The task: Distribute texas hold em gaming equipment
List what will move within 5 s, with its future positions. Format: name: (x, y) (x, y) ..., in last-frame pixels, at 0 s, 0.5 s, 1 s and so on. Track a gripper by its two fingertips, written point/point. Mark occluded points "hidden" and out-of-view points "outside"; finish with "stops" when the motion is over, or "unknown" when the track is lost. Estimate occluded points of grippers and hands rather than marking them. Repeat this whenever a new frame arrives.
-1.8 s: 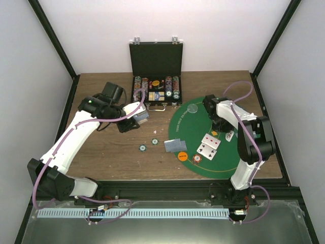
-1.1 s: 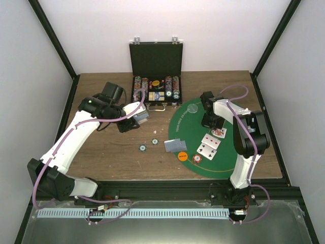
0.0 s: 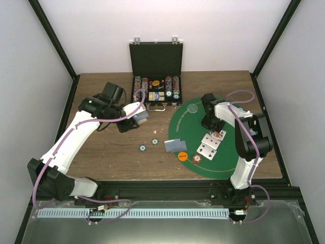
blue-backed playing card: (141, 113) (141, 113) (141, 113) (141, 113) (141, 113) (141, 113) (141, 113) (142, 113) (142, 112) (145, 109) (170, 112)
robot's right gripper: (213, 130)/(213, 130) (212, 131)/(212, 131) (208, 129)/(211, 131) (190, 95)/(206, 101) (152, 112)/(157, 106) (143, 113)/(147, 107) (143, 110)/(148, 106) (145, 111)/(149, 107) (143, 109)/(146, 106) (148, 106)/(148, 106) (172, 91)/(172, 91)

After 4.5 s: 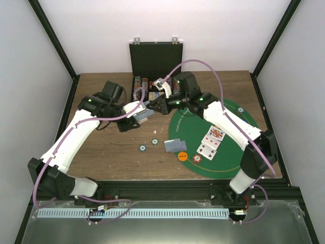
blue-backed playing card: (145, 109) (172, 112) (198, 115) (216, 118) (217, 120) (218, 123) stops
robot's right gripper: (148, 106)/(148, 106) (176, 89)/(176, 89) (222, 107)/(222, 107) (222, 118)/(222, 118) (225, 125)/(225, 125) (223, 123)/(227, 126) (213, 107)/(229, 111) (155, 108)/(160, 102) (141, 114)/(145, 109) (139, 112)/(145, 108) (144, 110)/(150, 106)

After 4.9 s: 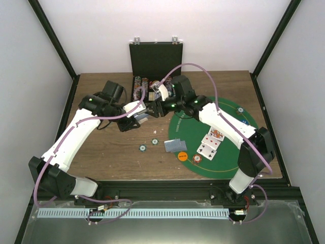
deck of blue-backed cards: (140, 115) (140, 114) (140, 114) (140, 114) (140, 114) (140, 114) (141, 115) (141, 115) (142, 115) (140, 126) (141, 142)
blue-backed playing card: (141, 113) (140, 112) (140, 112) (142, 111) (146, 109) (170, 96) (209, 87) (221, 108) (221, 112) stops
robot's left gripper: (137, 120)/(139, 126) (137, 121)/(139, 126) (136, 120)/(139, 125) (136, 120)/(139, 125) (136, 120)/(139, 125) (136, 120)/(139, 126) (136, 121)/(139, 127) (136, 122)/(139, 127) (137, 122)/(139, 127) (135, 132)/(137, 138) (136, 149)/(137, 155)
robot's right gripper: (143, 110)/(149, 106) (138, 111)/(144, 105) (142, 110)/(147, 106) (144, 110)/(148, 107) (148, 106)/(148, 106) (167, 91)/(167, 91) (223, 90)/(223, 90) (226, 107)/(226, 107) (226, 112)/(227, 112) (226, 114)/(230, 115) (227, 110)/(238, 112)

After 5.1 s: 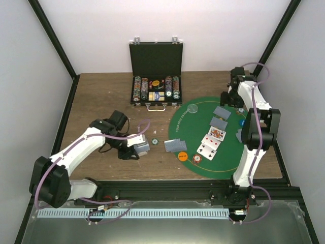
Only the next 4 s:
deck of blue-backed cards: (141, 147) (151, 159) (150, 163) stops
robot's left gripper: (138, 152)/(139, 158) (148, 162)/(147, 169) (147, 164)/(146, 171) (148, 161)/(145, 172) (146, 158)/(141, 176) (143, 129)/(145, 149) (96, 105)/(114, 108) (96, 117)/(114, 118) (100, 114)/(118, 117)
robot's right gripper: (222, 105)/(234, 107) (186, 98)/(198, 98) (174, 126)/(182, 126) (174, 124)/(183, 124) (175, 120)/(184, 120) (198, 87)/(217, 85) (233, 100)/(254, 104) (221, 111)/(241, 111) (213, 114)/(231, 112)

